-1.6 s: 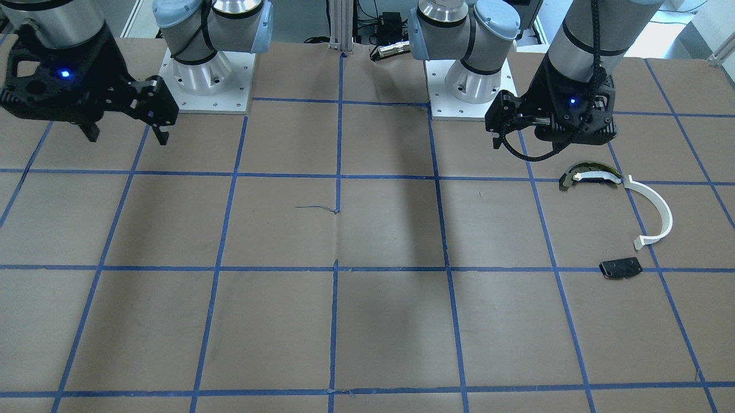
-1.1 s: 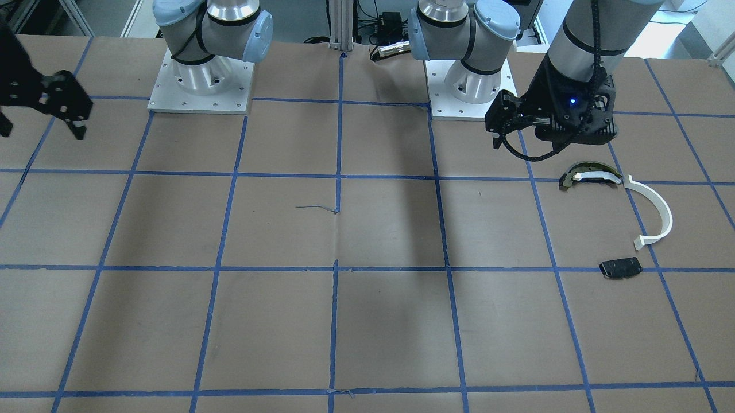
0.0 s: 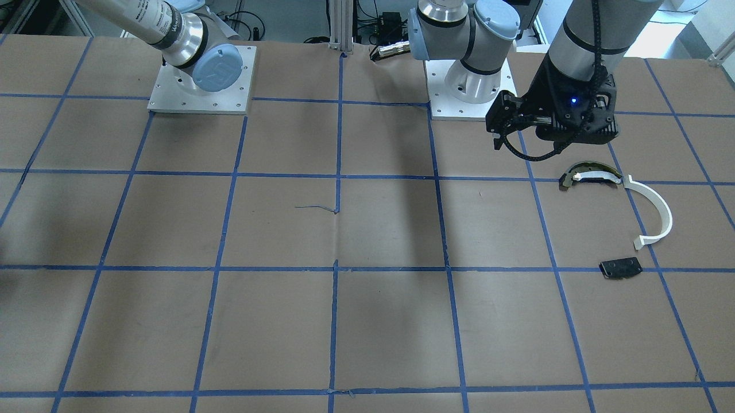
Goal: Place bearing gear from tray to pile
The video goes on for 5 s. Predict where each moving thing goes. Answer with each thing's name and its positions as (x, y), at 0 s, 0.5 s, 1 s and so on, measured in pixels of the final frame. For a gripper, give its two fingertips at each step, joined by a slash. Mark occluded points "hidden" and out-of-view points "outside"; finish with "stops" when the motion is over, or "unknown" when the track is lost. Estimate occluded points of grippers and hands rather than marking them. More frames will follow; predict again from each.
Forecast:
robot's right gripper: outside outside outside outside outside outside outside outside outside (33, 211)/(17, 215) (235, 228)/(223, 229)

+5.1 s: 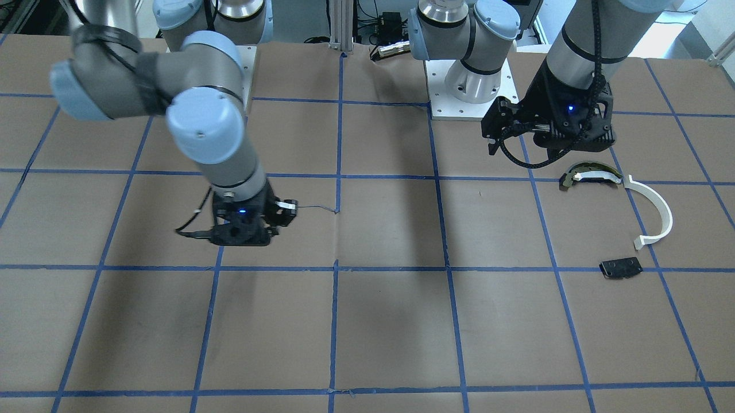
robot's left gripper: (546, 156)/(492, 152) (547, 164)/(494, 159) (564, 168)/(512, 166) (513, 207)/(463, 203) (421, 246)/(376, 235) (373, 265)/(333, 251) (353, 261)/(316, 246) (351, 258)/(317, 244) (348, 258)/(321, 247) (340, 254)/(330, 250) (357, 256)/(347, 253)
robot's right gripper: (262, 231)/(250, 231) (336, 243)/(325, 243) (325, 245)/(291, 246) (172, 243)/(120, 249) outside outside outside outside outside outside outside

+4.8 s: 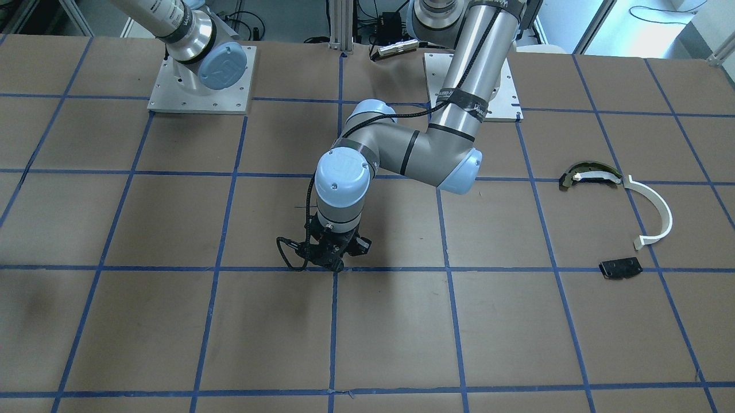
robot's left gripper: (343, 254)/(333, 250) (421, 267)/(410, 264) (538, 265)/(526, 263) (616, 237)/(605, 235) (639, 216)/(630, 214) (622, 216)/(614, 214) (621, 226)/(612, 224) (631, 232)/(601, 228) (576, 251)/(534, 242) (467, 255)/(427, 236) (407, 239)/(372, 217)
robot's right gripper: outside outside (70, 142)/(51, 142) (267, 165)/(252, 165) (331, 216)/(319, 219) (342, 226)/(326, 231) (326, 223)/(278, 239) (239, 198)/(177, 207) (204, 167)/(140, 172) (200, 155)/(136, 157) (200, 161)/(136, 163)

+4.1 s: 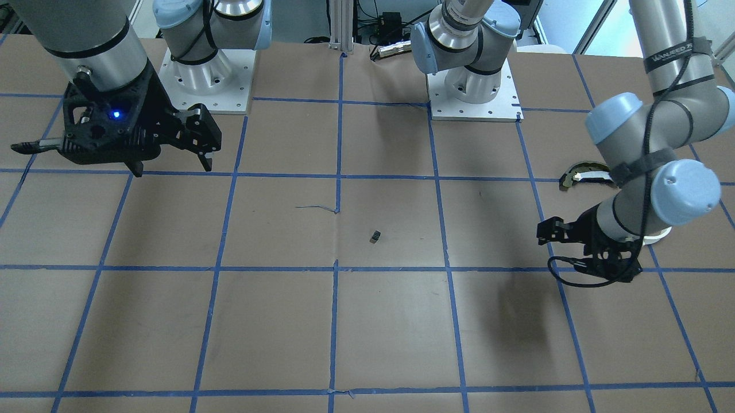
robot's left gripper: (550, 254)/(508, 243) (444, 251)/(406, 231) (402, 238)/(368, 217) (395, 242)/(363, 222) (392, 243)/(364, 224) (380, 237)/(373, 232) (395, 243)/(390, 240) (508, 260)/(501, 259) (614, 249)/(608, 248) (621, 227)/(616, 227) (615, 226)/(610, 225)
robot's right gripper: (202, 162)/(138, 166) (199, 156)/(136, 158) (199, 163)/(136, 164) (201, 167)/(139, 165) (203, 173)/(142, 171) (202, 175)/(141, 173) (203, 180)/(142, 178) (201, 183)/(139, 181) (201, 181)/(138, 179) stops

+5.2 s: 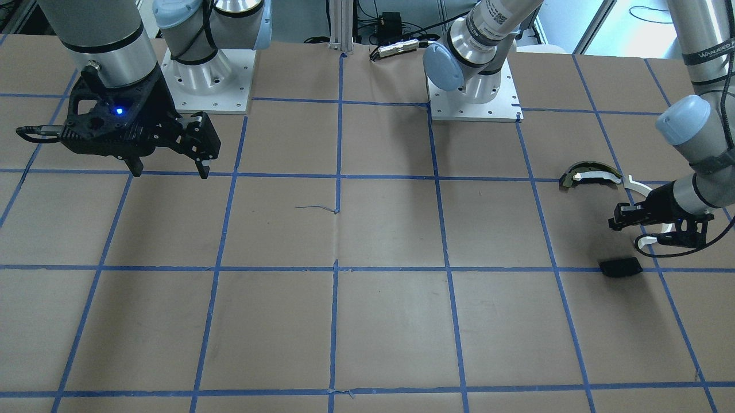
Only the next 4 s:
robot's left gripper: (613, 224)/(609, 223) (612, 220)/(604, 219) (635, 216)/(604, 212) (660, 223)/(614, 215) (616, 183)/(560, 178) (562, 168)/(506, 167) (525, 174)/(472, 168) (530, 169)/(477, 163) (535, 169)/(482, 164)

